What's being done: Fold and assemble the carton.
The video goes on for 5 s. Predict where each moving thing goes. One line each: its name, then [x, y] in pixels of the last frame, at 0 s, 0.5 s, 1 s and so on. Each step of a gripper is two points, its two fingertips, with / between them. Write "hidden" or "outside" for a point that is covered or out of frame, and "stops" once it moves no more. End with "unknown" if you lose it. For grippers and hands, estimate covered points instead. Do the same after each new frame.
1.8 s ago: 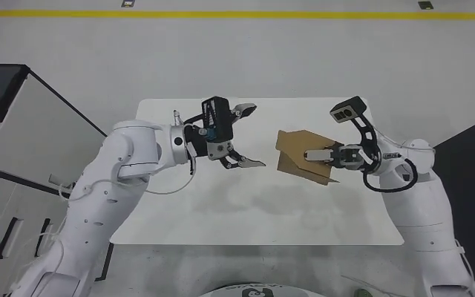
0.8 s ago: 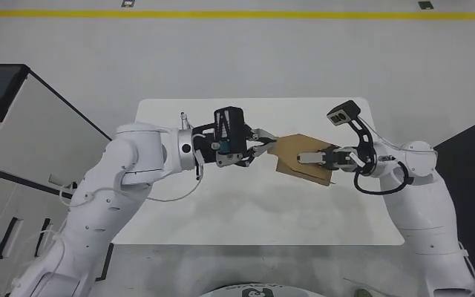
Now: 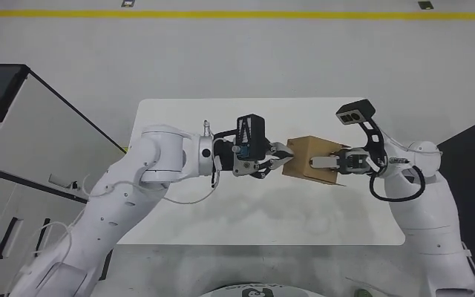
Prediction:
brown cardboard carton: [312, 160] [311, 160] [310, 160] [310, 159] [312, 159] [313, 158] [318, 152] [313, 150] [312, 150] [311, 152] [307, 153]
robot's left gripper: [295, 159]/[295, 160] [302, 164]/[302, 165] [303, 165]/[303, 166] [299, 160]/[299, 161] [304, 162]/[304, 162] [290, 148]/[290, 148] [277, 119]/[281, 173] [277, 118]/[281, 183] [271, 114]/[278, 176] [285, 119]/[289, 183] [295, 123]/[295, 189]
robot's right gripper: [307, 164]/[306, 164] [304, 166]/[303, 166] [301, 167]/[301, 167] [304, 166]/[303, 166] [301, 168]/[301, 168] [306, 165]/[306, 165] [315, 159]/[314, 159] [305, 157]/[305, 157] [305, 154]/[305, 154] [304, 160]/[304, 160] [300, 160]/[299, 161]

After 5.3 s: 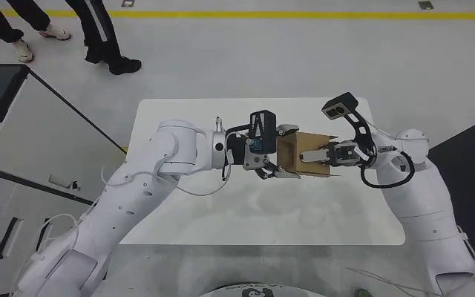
brown cardboard carton: [305, 154] [304, 153] [304, 152] [304, 148] [314, 143] [319, 143] [317, 147] [315, 148] stops
robot's left gripper: [298, 129]/[298, 183] [299, 139]/[299, 172] [295, 134]/[296, 166] [295, 131]/[296, 168] [277, 100]/[284, 170] [280, 122]/[285, 151] [294, 145]/[294, 146] [304, 152]/[304, 153] [306, 154]/[306, 154] [303, 151]/[303, 151] [307, 155]/[307, 156]
robot's right gripper: [298, 159]/[297, 159] [297, 156]/[297, 156] [319, 147]/[300, 151] [310, 145]/[309, 145] [330, 139]/[330, 139] [327, 141]/[327, 141] [325, 144]/[324, 144] [319, 147]/[319, 147] [315, 150]/[315, 150] [318, 148]/[317, 148] [314, 151]/[314, 151]

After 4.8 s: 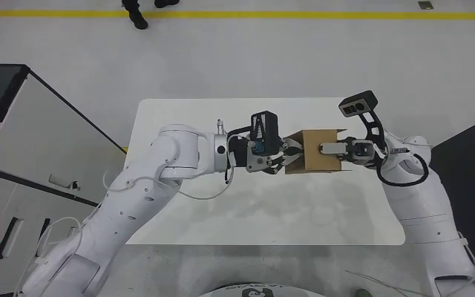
brown cardboard carton: [314, 151] [314, 148] [320, 147] [319, 146] [319, 144] [319, 142] [314, 143] [310, 140] [307, 138] [305, 136] [302, 135]
robot's left gripper: [306, 155]/[306, 156] [300, 146]/[300, 147] [288, 143]/[288, 144] [276, 113]/[288, 173] [267, 115]/[283, 168] [254, 118]/[271, 140] [260, 123]/[277, 132] [261, 124]/[281, 132] [266, 129]/[284, 135] [272, 130]/[291, 136] [275, 132]/[294, 138]
robot's right gripper: [316, 150]/[315, 150] [319, 148]/[318, 148] [326, 146]/[325, 146] [320, 149]/[320, 149] [322, 147]/[322, 147] [320, 143]/[319, 143] [315, 145]/[315, 144] [308, 141]/[308, 141] [304, 138]/[303, 138] [301, 137]/[300, 137] [298, 137]/[298, 137]

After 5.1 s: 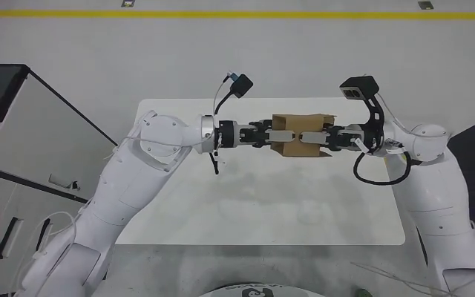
brown cardboard carton: [302, 135] [301, 136] [301, 135] [300, 134] [304, 134] [315, 136] [310, 134] [305, 138] [298, 141] [293, 142] [289, 142]
robot's left gripper: [275, 132]/[294, 138] [276, 133]/[295, 140] [284, 136]/[298, 140] [282, 135]/[296, 139] [284, 136]/[291, 136] [296, 139]/[289, 136] [290, 141]/[276, 135] [288, 143]/[274, 141] [286, 146]/[269, 144] stops
robot's right gripper: [298, 137]/[297, 137] [297, 138]/[296, 138] [296, 138]/[296, 138] [307, 138]/[297, 133] [384, 125]/[340, 111] [412, 99]/[402, 97] [383, 117]/[382, 117] [355, 128]/[354, 128] [326, 142]/[326, 142] [305, 147]/[305, 147] [287, 144]/[287, 144]

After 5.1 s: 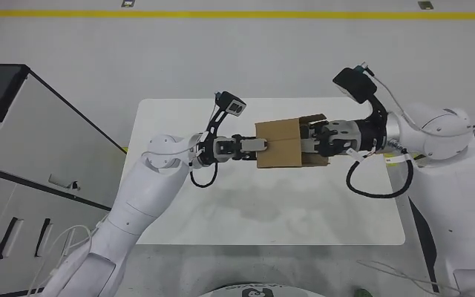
robot's left gripper: [282, 147]/[266, 145] [280, 147]/[263, 144] [277, 144]/[259, 141] [276, 142]/[258, 140] [278, 144]/[258, 142] [276, 143]/[257, 140] [278, 148]/[265, 146] [279, 151]/[263, 147] [279, 152]/[263, 148] [277, 151]/[254, 146] [277, 149]/[263, 145]
robot's right gripper: [285, 145]/[285, 144] [276, 146]/[276, 146] [274, 145]/[274, 145] [274, 143]/[274, 143] [268, 145]/[268, 145] [287, 137]/[287, 137] [286, 142]/[285, 141] [282, 143]/[282, 143] [281, 144]/[281, 144] stops

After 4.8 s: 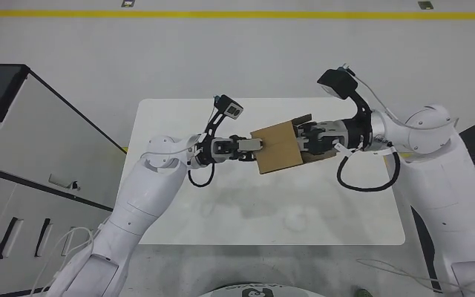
brown cardboard carton: [285, 146] [284, 145] [282, 144] [281, 143] [277, 139] [273, 133] [273, 131] [276, 134] stops
robot's left gripper: [277, 149]/[263, 145] [276, 148]/[262, 144] [275, 148]/[260, 144] [277, 148]/[261, 145] [274, 146]/[258, 142] [267, 140]/[250, 136] [265, 133]/[248, 131] [271, 139]/[254, 137] [273, 141]/[257, 139] [272, 141]/[256, 139] [270, 138]/[254, 137]
robot's right gripper: [276, 145]/[276, 145] [282, 140]/[282, 140] [272, 147]/[272, 147] [265, 146]/[265, 146] [275, 139]/[274, 139] [318, 123]/[318, 123] [324, 137]/[323, 136] [305, 136]/[304, 136] [294, 137]/[294, 137] [288, 137]/[287, 137] [304, 126]/[304, 126]

